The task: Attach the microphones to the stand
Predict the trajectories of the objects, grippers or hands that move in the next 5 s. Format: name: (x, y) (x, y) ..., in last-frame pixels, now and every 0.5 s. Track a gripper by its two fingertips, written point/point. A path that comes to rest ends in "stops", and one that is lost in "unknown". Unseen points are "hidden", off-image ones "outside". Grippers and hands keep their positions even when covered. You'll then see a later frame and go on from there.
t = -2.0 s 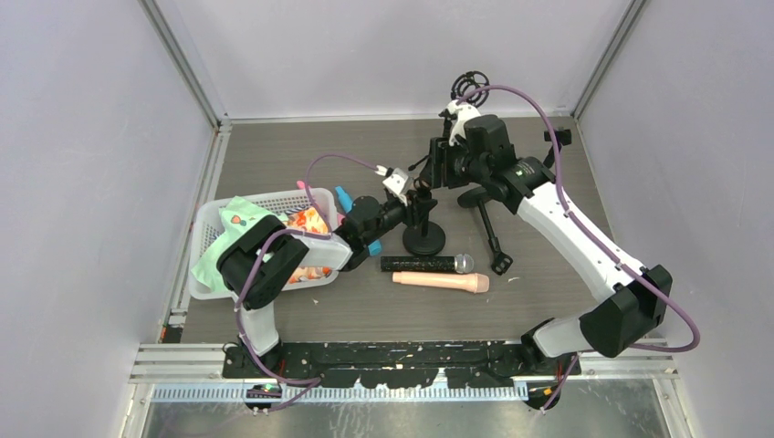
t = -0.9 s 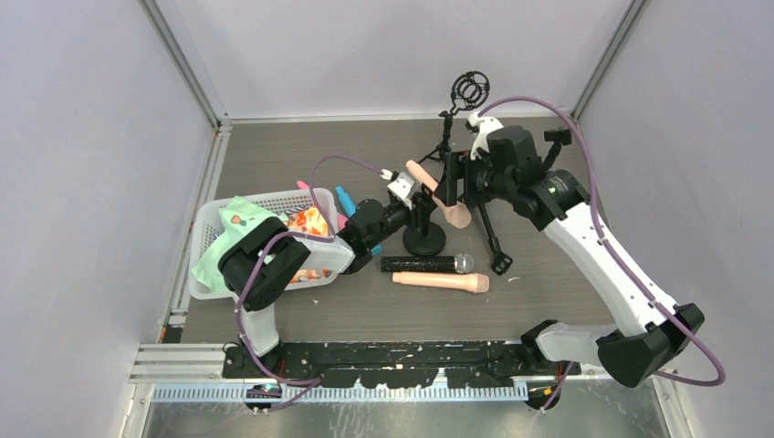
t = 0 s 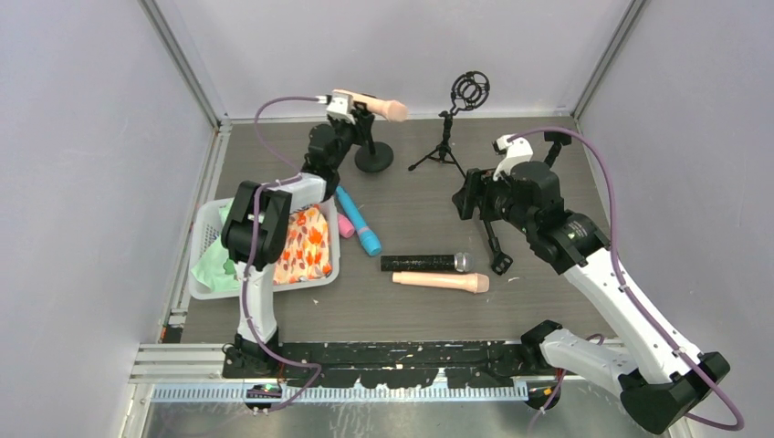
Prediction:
peach microphone: (371, 104) (324, 100) (337, 110) stops
black round-base microphone stand: (373, 138) (332, 137) (337, 139) stops
black round-base microphone stand: (485, 226) (485, 226) (485, 226) (485, 226) (485, 226) (485, 226) (485, 226) (485, 226) (484, 226) (469, 223) (452, 228)
black microphone with silver head: (427, 263) (427, 263) (427, 263) (427, 263) (427, 263) (427, 263) (427, 263) (427, 263) (427, 263) (410, 259) (409, 259)
robot's left gripper: (365, 113)/(371, 114) (323, 111)/(331, 111) (320, 127)/(340, 129) (310, 127)/(340, 130) (308, 145)/(339, 140) (309, 178)/(338, 170) (310, 189)/(339, 180) stops
robot's right gripper: (455, 197)/(486, 193) (453, 201)/(483, 196) (451, 200)/(481, 196) (451, 189)/(482, 188) (465, 181)/(495, 187) (474, 168)/(502, 178) (475, 194)/(503, 207) (479, 209)/(502, 223) (478, 216)/(491, 220) (468, 213)/(474, 214) (439, 226)/(443, 221)

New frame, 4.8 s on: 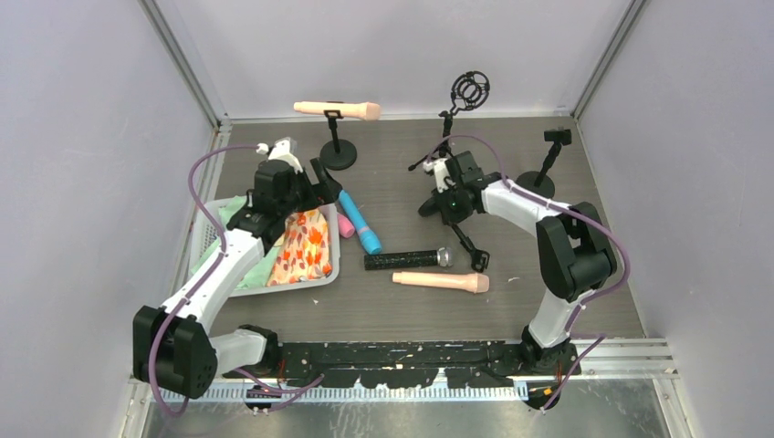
black round-base microphone stand: (453, 230) (449, 223) (447, 219) (446, 217) (445, 217) (445, 217) (445, 217) (444, 213) (439, 206) (426, 193) (409, 192)
robot's right gripper: (446, 222)/(451, 219) (437, 227)/(438, 221) (432, 234)/(429, 208) (421, 217)/(437, 192) (448, 175)/(466, 195) (453, 191)/(462, 218) (451, 198)/(459, 224) (451, 205)/(455, 219) (450, 201)/(453, 209) (436, 175)/(442, 180) (401, 180)/(409, 176)

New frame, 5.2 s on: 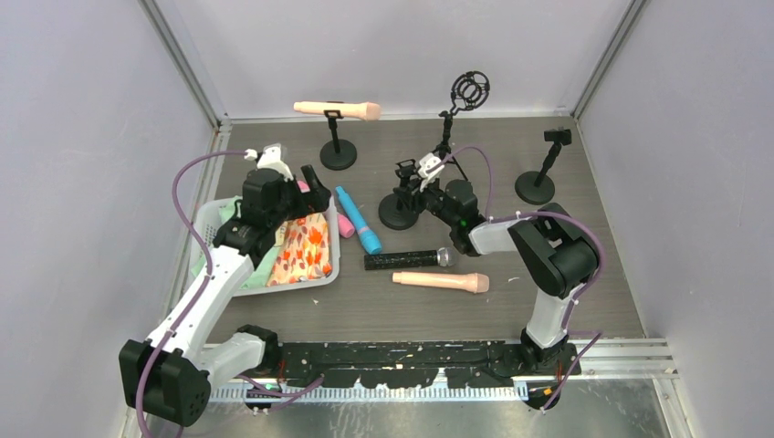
peach microphone: (441, 282) (441, 282) (441, 282) (441, 282) (441, 282) (441, 282) (444, 280) (461, 275) (476, 244) (469, 195) (447, 174)
robot's left gripper: (297, 199)/(328, 192) (297, 200)/(329, 193) (295, 207)/(328, 198) (293, 208)/(325, 197) (292, 207)/(325, 196) (292, 207)/(324, 196) (292, 207)/(325, 196) (292, 207)/(325, 196) (329, 195)/(363, 198) (383, 185)/(415, 202) (416, 201)/(433, 215)
robot's right gripper: (396, 187)/(403, 182) (397, 190)/(412, 174) (437, 188)/(460, 187) (430, 236)/(455, 252) (441, 259)/(463, 283) (447, 270)/(467, 294) (456, 270)/(473, 293) (479, 263)/(488, 276) (498, 225)/(510, 237) (468, 169)/(480, 176) (437, 158)/(446, 163)

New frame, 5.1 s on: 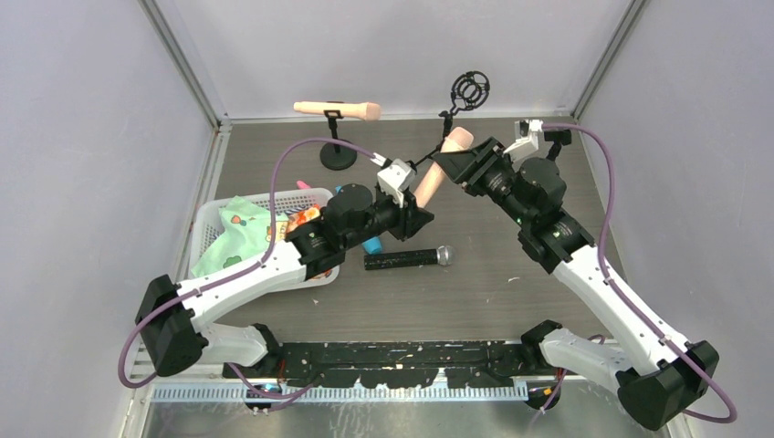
black round-base microphone stand: (403, 198) (403, 198) (403, 198) (403, 198) (403, 198) (403, 198) (403, 198) (404, 198) (409, 206) (416, 217) (417, 220)
peach microphone: (441, 168) (441, 167) (441, 169) (443, 173) (471, 180) (488, 191) (491, 198) (491, 198) (486, 185) (479, 167) (462, 167)
robot's left gripper: (422, 206)/(430, 212) (423, 205)/(432, 212) (422, 207)/(432, 215) (413, 202)/(433, 217) (373, 201)/(403, 215) (387, 188)/(413, 198) (397, 173)/(420, 178) (403, 173)/(412, 175) (411, 184)/(418, 187) (424, 194)/(429, 198) (426, 196)/(431, 201)
robot's right gripper: (435, 157)/(444, 162) (415, 161)/(427, 168) (413, 161)/(425, 168) (420, 163)/(428, 168) (470, 161)/(481, 168) (482, 174)/(495, 180) (481, 181)/(494, 186) (480, 182)/(493, 186) (480, 176)/(492, 180) (468, 149)/(481, 150) (449, 151)/(461, 148)

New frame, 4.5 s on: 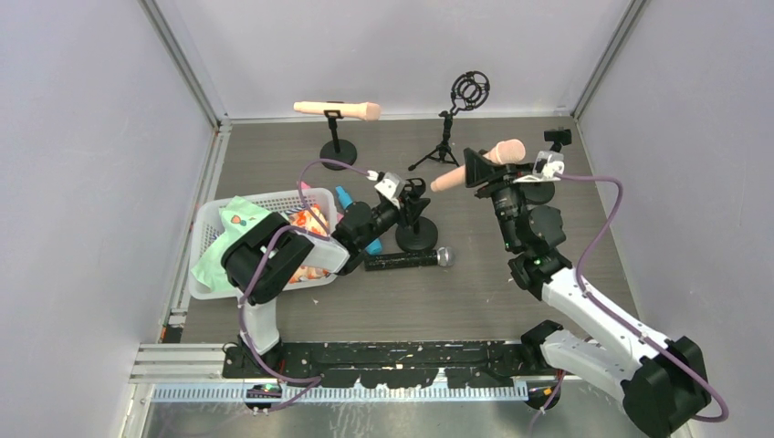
peach microphone: (479, 166) (461, 167) (455, 166) (446, 166) (439, 166) (434, 164) (428, 166) (425, 174) (429, 184) (427, 188) (427, 190)
robot's right gripper: (467, 149)/(480, 149) (449, 151)/(461, 148) (442, 153)/(454, 149) (430, 160)/(443, 154) (422, 162)/(434, 157) (415, 164)/(428, 160) (405, 174)/(418, 171) (410, 176)/(423, 173) (420, 199)/(447, 191) (444, 192)/(477, 187) (433, 186)/(461, 184)

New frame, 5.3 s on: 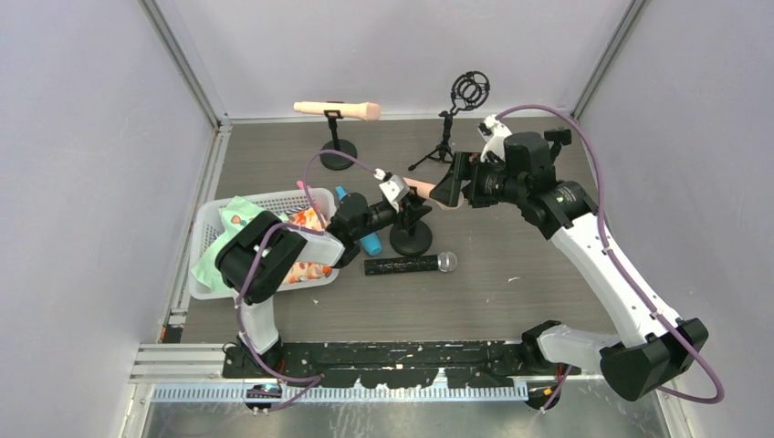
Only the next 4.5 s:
black round-base microphone stand: (411, 221) (411, 221) (410, 219) (409, 217) (409, 217) (408, 216) (399, 198) (382, 170) (374, 157) (373, 156)
peach microphone: (427, 190) (427, 190) (427, 189) (423, 186) (422, 185) (420, 184) (409, 169) (386, 138) (370, 123) (366, 123)
robot's left gripper: (425, 199)/(430, 205) (425, 199)/(430, 205) (426, 199)/(430, 206) (422, 197)/(426, 203) (421, 197)/(426, 203) (422, 197)/(427, 203) (409, 176)/(415, 181) (380, 142)/(388, 144) (369, 134)/(385, 136) (360, 148)/(385, 152)
robot's right gripper: (431, 195)/(458, 193) (426, 204)/(451, 200) (428, 200)/(446, 197) (422, 200)/(440, 196) (417, 198)/(435, 193) (415, 200)/(441, 192) (429, 191)/(461, 176) (435, 207)/(468, 191) (435, 210)/(468, 196) (440, 205)/(475, 194)

